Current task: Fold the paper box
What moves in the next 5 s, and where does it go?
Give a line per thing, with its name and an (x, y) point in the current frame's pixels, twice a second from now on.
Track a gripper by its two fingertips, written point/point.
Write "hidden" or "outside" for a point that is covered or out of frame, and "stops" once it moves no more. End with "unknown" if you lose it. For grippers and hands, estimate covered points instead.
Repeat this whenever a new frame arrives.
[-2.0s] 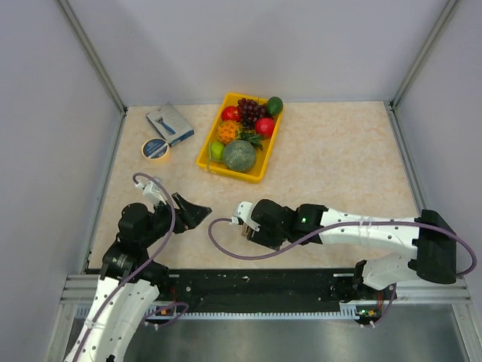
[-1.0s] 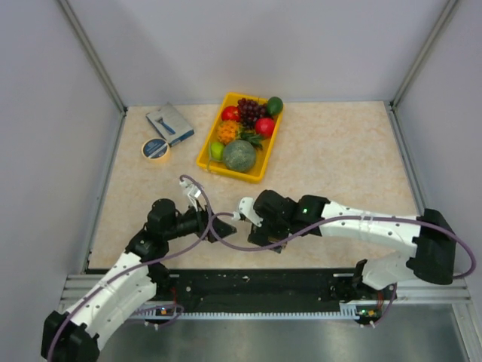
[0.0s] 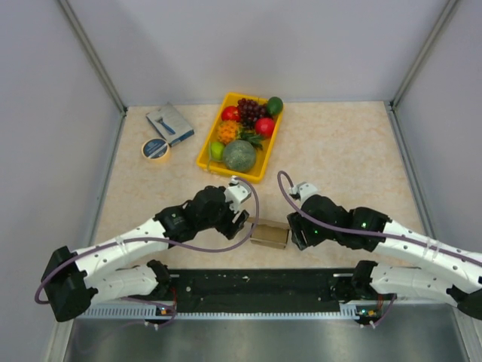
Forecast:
brown cardboard box: (269, 233) (270, 234) (270, 235) (271, 236) (270, 237) (267, 237) (267, 240) (270, 242) stops
robot's left gripper: (229, 211)/(243, 226) (241, 209)/(249, 225) (249, 218)/(252, 223) (255, 223)/(256, 224) (255, 223)/(256, 224) (255, 223)/(264, 228) (256, 231)/(268, 239) (260, 232)/(264, 236) stops
robot's right gripper: (293, 238)/(307, 230) (291, 234)/(303, 226) (291, 230)/(293, 228) (291, 229)/(291, 228) (290, 229)/(290, 229) (288, 230)/(288, 230) (285, 229)/(286, 229) (285, 231)/(286, 231) stops

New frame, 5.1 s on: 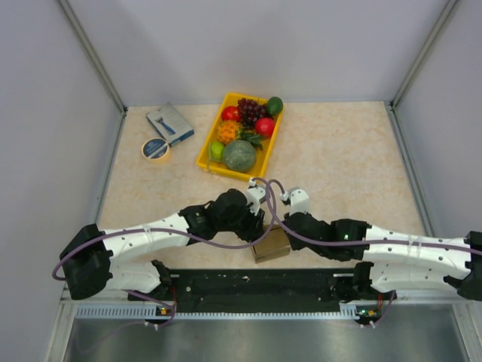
robot's left gripper: (260, 231)/(264, 234) (262, 231)/(265, 234) (256, 230)/(266, 239) (247, 233)/(258, 242) (248, 235)/(250, 237) (253, 236)/(254, 236) (253, 229)/(254, 229) (251, 229)/(251, 229) (251, 231)/(251, 231) (252, 235)/(252, 235) (254, 236)/(254, 236)
robot's right gripper: (288, 233)/(288, 233) (282, 243)/(299, 234) (285, 238)/(303, 229) (286, 234)/(298, 225) (290, 232)/(291, 231) (289, 233)/(289, 233) (287, 235)/(288, 234) (287, 235)/(287, 235) (287, 235)/(287, 235) (287, 238)/(288, 238) (283, 244)/(297, 235)

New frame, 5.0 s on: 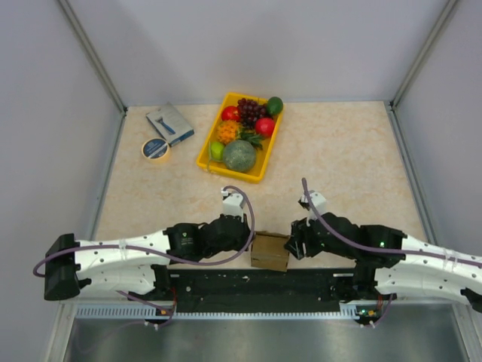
brown cardboard box: (270, 251) (270, 253) (269, 255) (264, 244) (259, 229) (258, 219) (262, 216) stops
robot's left gripper: (253, 236)/(253, 236) (254, 237)/(254, 237) (254, 237)/(254, 237) (244, 236)/(253, 238) (217, 228)/(235, 230) (241, 214)/(254, 211) (244, 219)/(254, 217) (245, 218)/(253, 216) (243, 218)/(254, 216) (243, 196)/(254, 196) (249, 209)/(252, 209)
robot's right gripper: (284, 245)/(296, 238) (274, 252)/(290, 231) (264, 261)/(274, 235) (259, 249)/(267, 232) (254, 234)/(262, 220) (256, 226)/(264, 210) (260, 230)/(275, 207) (272, 203)/(289, 200) (260, 216)/(261, 216) (265, 216)/(265, 216) (267, 207)/(267, 207)

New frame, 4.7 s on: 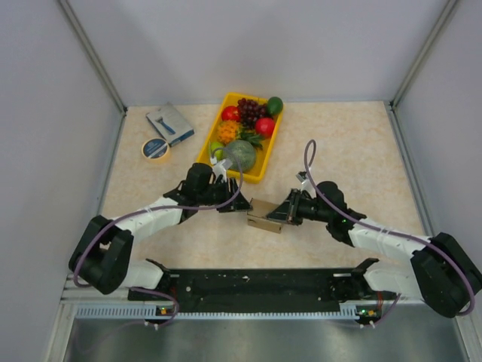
brown cardboard box: (265, 216) (266, 216) (266, 216) (266, 216) (265, 215) (265, 215) (267, 217) (270, 222) (272, 227) (273, 231) (269, 228)
robot's left gripper: (246, 208)/(252, 208) (249, 209)/(252, 209) (249, 209)/(252, 209) (247, 210)/(250, 210) (241, 223)/(247, 224) (247, 196)/(255, 196) (249, 209)/(254, 210) (251, 221)/(255, 223) (254, 242)/(265, 250) (271, 216)/(287, 231) (276, 224)/(287, 239)
robot's right gripper: (266, 215)/(266, 215) (269, 207)/(269, 207) (275, 213)/(275, 213) (280, 221)/(280, 221) (282, 213)/(289, 213) (278, 207)/(288, 208) (277, 210)/(283, 209) (280, 217)/(284, 214) (287, 237)/(302, 233) (316, 205)/(336, 213) (358, 194)/(380, 205)

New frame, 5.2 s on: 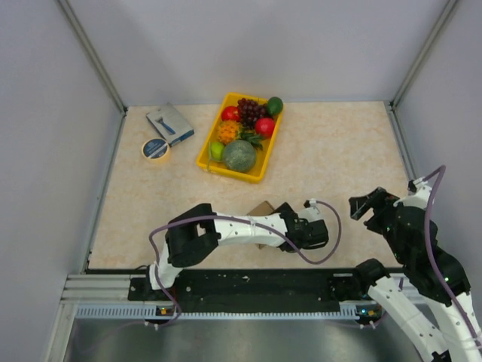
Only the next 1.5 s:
brown cardboard box: (267, 224) (219, 217) (172, 210) (149, 210)
robot's left gripper: (264, 219)/(275, 234) (208, 203)/(225, 211) (162, 201)/(182, 200) (130, 208)/(149, 202)
robot's right gripper: (352, 197)/(375, 207) (339, 194)/(362, 200) (325, 192)/(348, 195) (321, 190)/(344, 192)

